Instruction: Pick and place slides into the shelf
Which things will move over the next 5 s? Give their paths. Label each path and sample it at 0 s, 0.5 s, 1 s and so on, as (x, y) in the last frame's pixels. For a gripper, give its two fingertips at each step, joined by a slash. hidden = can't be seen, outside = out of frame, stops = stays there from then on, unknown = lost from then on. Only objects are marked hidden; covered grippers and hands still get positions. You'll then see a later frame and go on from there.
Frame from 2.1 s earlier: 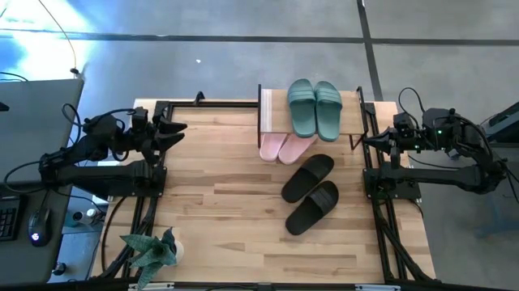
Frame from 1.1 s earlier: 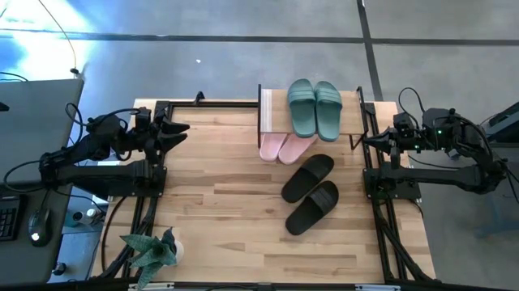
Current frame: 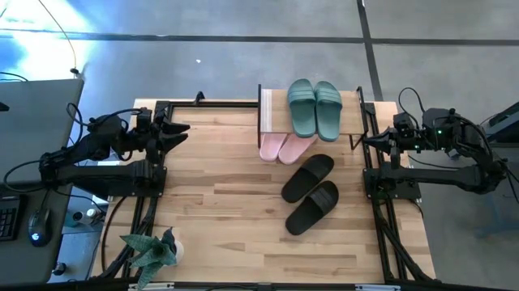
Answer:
robot's right gripper: (363, 142)/(363, 142) (363, 142)/(363, 142) (363, 142)/(363, 142) (363, 141)/(363, 141) (363, 137)/(363, 137) (362, 129)/(362, 129) (384, 121)/(383, 121) (326, 144)/(326, 144) (322, 163)/(322, 163) (318, 186)/(322, 181) (313, 183)/(319, 177)

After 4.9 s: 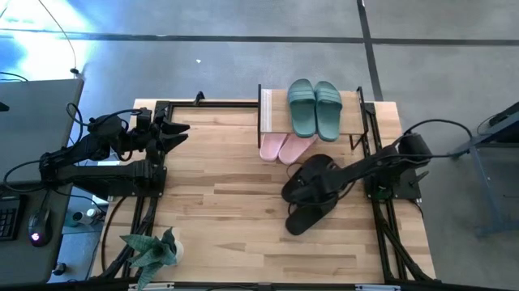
black slide sandal: (307, 178) (309, 177) (312, 173) (315, 168) (315, 163) (315, 158) (315, 153) stops
robot's right gripper: (313, 185)/(319, 179) (318, 174)/(321, 171) (324, 166)/(324, 166) (327, 157)/(327, 157) (332, 158)/(332, 158) (326, 153)/(326, 153) (318, 148)/(318, 148) (317, 145)/(317, 145) (316, 148)/(319, 146) (317, 152)/(322, 148) (319, 152)/(325, 148)

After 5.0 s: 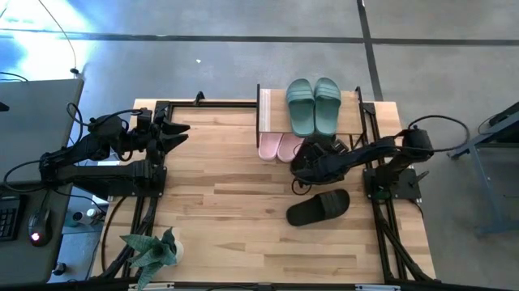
black slide sandal: (318, 208) (318, 208) (318, 208) (318, 208) (318, 208) (318, 208) (318, 208) (316, 207) (310, 206) (302, 204) (285, 188)
robot's right gripper: (319, 152)/(325, 148) (314, 170)/(320, 165) (328, 186)/(333, 183) (320, 209)/(326, 205) (316, 220)/(321, 215) (315, 217)/(324, 212) (320, 212)/(332, 209) (325, 204)/(335, 201) (331, 203)/(333, 202) (313, 196)/(313, 196) (283, 177)/(283, 176)

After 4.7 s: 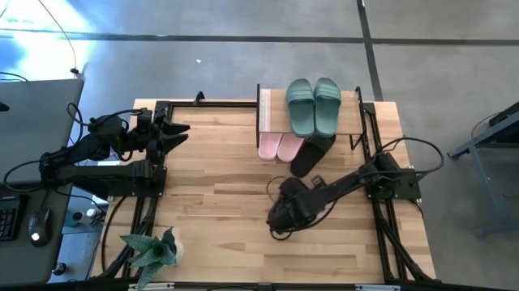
black slide sandal: (292, 203) (280, 177) (271, 167) (292, 205) (331, 207) (341, 183) (339, 170) (336, 158) (337, 153) stops
robot's right gripper: (301, 191)/(301, 191) (276, 160)/(276, 160) (281, 140)/(281, 140) (301, 193)/(301, 193) (338, 186)/(338, 186) (344, 172)/(344, 172) (338, 158)/(338, 158) (338, 146)/(338, 146) (337, 142)/(337, 142) (335, 145)/(338, 141) (335, 147)/(339, 142)

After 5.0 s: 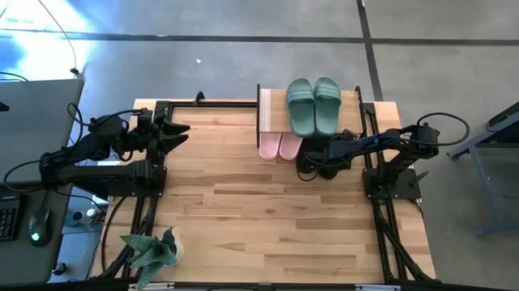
black slide sandal: (337, 153) (337, 153) (337, 154) (337, 154) (337, 154) (337, 154) (337, 154) (337, 151) (340, 147) (342, 142) (343, 137)
robot's right gripper: (335, 147)/(339, 142) (333, 146)/(337, 141) (332, 147)/(335, 142) (331, 160)/(333, 157) (322, 187)/(322, 187) (325, 191)/(325, 191) (322, 185)/(322, 185) (323, 180)/(323, 180) (334, 175)/(334, 175) (339, 167)/(339, 167) (342, 162)/(342, 162)

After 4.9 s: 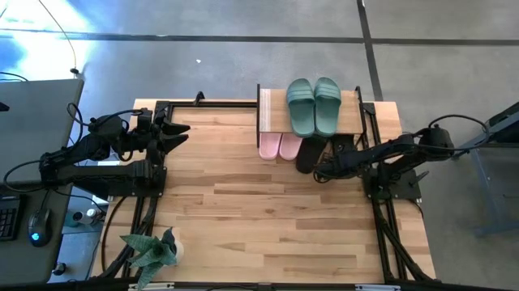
black slide sandal: (314, 146) (314, 146) (314, 146) (314, 146) (314, 146) (314, 146) (314, 146) (317, 144) (321, 137) stops
robot's right gripper: (341, 163)/(341, 163) (340, 163)/(340, 163) (330, 167)/(330, 167) (303, 167)/(303, 167) (308, 170)/(308, 170) (299, 174)/(299, 174) (298, 172)/(298, 172) (308, 170)/(308, 170) (315, 163)/(315, 163) stops

